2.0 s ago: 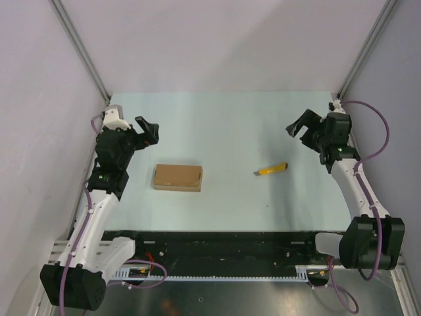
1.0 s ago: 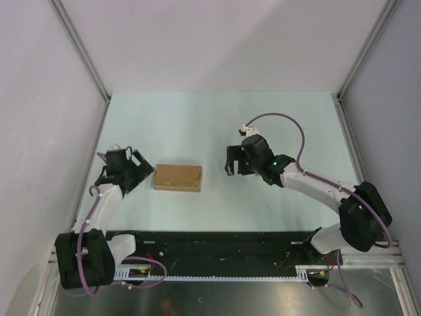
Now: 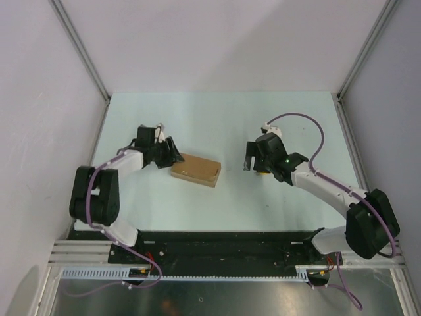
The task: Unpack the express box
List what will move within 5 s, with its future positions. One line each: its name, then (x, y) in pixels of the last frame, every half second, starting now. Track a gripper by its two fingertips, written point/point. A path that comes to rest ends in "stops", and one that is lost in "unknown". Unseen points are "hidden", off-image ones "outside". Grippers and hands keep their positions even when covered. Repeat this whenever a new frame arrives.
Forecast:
brown cardboard box: (196, 170) (216, 168) (216, 168) (215, 169) (212, 170) stops
robot's left gripper: (175, 164)/(184, 160) (199, 153)/(208, 151) (184, 131)/(195, 129) (180, 182)/(189, 179) (185, 181)/(194, 178) (181, 172)/(189, 169) (166, 161)/(185, 153) (157, 155)/(175, 146) (157, 155)/(175, 147) (164, 154)/(182, 148) (176, 155)/(193, 153)
robot's right gripper: (246, 164)/(265, 165) (270, 167)/(288, 175) (270, 163)/(279, 166) (249, 159)/(250, 160) (237, 168)/(239, 168) (250, 171)/(257, 173) (276, 164)/(289, 175) (276, 162)/(285, 174) (278, 164)/(282, 170) (279, 164)/(281, 166) (277, 158)/(277, 159)

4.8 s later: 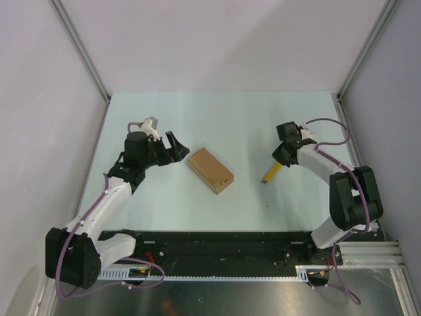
yellow utility knife: (274, 171) (274, 171) (272, 169) (267, 164) (244, 130) (235, 127) (234, 135) (237, 141) (237, 146) (240, 143) (244, 142)
robot's left gripper: (171, 153)/(188, 149) (183, 158)/(200, 157) (182, 157)/(200, 156) (185, 157)/(202, 157) (200, 144)/(213, 147) (221, 130)/(224, 146) (235, 136)/(230, 155) (243, 152)/(235, 167) (244, 164)/(243, 166) (244, 165)/(244, 165) (251, 153)/(251, 153)
robot's right gripper: (278, 159)/(278, 159) (274, 161)/(282, 166) (274, 166)/(279, 169) (269, 163)/(273, 165) (240, 122)/(243, 123) (234, 118)/(232, 116) (234, 132)/(230, 127) (237, 136)/(233, 131) (238, 144)/(233, 138) (244, 144)/(232, 120) (246, 117)/(257, 99)

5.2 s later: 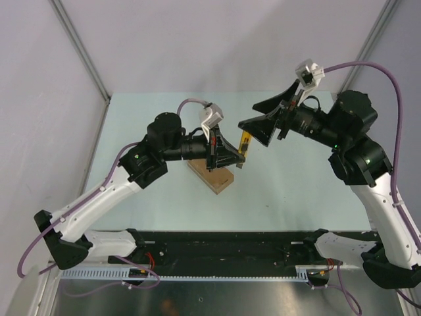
yellow utility knife: (245, 144) (242, 147) (241, 147) (248, 126) (253, 107) (250, 102) (249, 100) (250, 101) (251, 109) (250, 122) (249, 113)
robot's left gripper: (245, 157)/(245, 157) (239, 161)/(239, 161) (239, 159)/(240, 162) (213, 121)/(227, 144) (229, 109)/(240, 124) (225, 103)/(229, 118) (236, 108)/(237, 112) (234, 109)/(234, 109) (228, 113)/(228, 113) (234, 127)/(234, 127) (231, 117)/(231, 117)
robot's right gripper: (240, 122)/(253, 106) (243, 137)/(246, 125) (242, 132)/(242, 132) (255, 108)/(255, 107) (269, 86)/(270, 85) (269, 81)/(269, 80) (267, 81)/(267, 81) (267, 83)/(267, 83) (261, 104)/(263, 90) (249, 112)/(247, 103) (249, 114)/(246, 106)

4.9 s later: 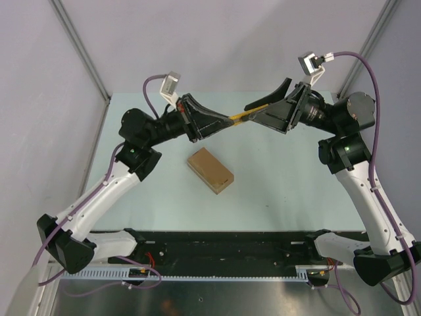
yellow utility knife: (249, 114) (249, 110) (249, 109) (249, 109) (248, 110) (248, 113) (245, 117) (232, 135) (234, 158) (234, 168) (232, 165)
robot's left gripper: (232, 119)/(232, 119) (234, 115)/(234, 115) (234, 114)/(234, 114) (234, 115)/(234, 115) (233, 116)/(233, 116) (232, 117)/(232, 117) (227, 110)/(231, 120) (177, 128)/(193, 127) (167, 154)/(183, 147) (184, 159)/(193, 155) (196, 157)/(203, 154)
robot's right gripper: (249, 114)/(246, 106) (245, 112)/(242, 107) (242, 112)/(241, 108) (241, 115)/(241, 113) (241, 116)/(241, 113) (241, 115)/(241, 114) (241, 115)/(241, 114) (230, 132)/(232, 131) (228, 159)/(230, 159) (230, 168)/(231, 168) (227, 164)/(228, 164)

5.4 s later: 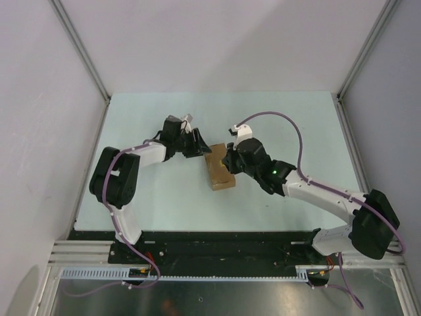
robot's left gripper: (203, 153)/(211, 150) (198, 146)/(207, 144) (200, 146)/(208, 144) (204, 148)/(208, 147) stops
robot's right gripper: (224, 160)/(226, 159) (219, 157)/(220, 156) (213, 155)/(215, 155) (208, 152)/(209, 152) (207, 150)/(209, 150) stops

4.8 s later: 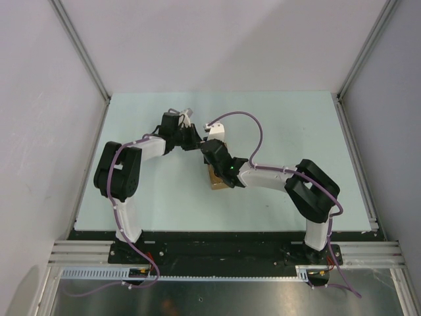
robot's right gripper: (208, 148)/(209, 148) (207, 149)/(209, 149) (207, 151)/(209, 150) (207, 153)/(209, 152) (208, 155)/(210, 154) (209, 159)/(211, 158) (209, 160)/(211, 160) (210, 161)/(211, 160) (211, 163)/(213, 163) (212, 166)/(214, 166) (214, 176)/(216, 176)

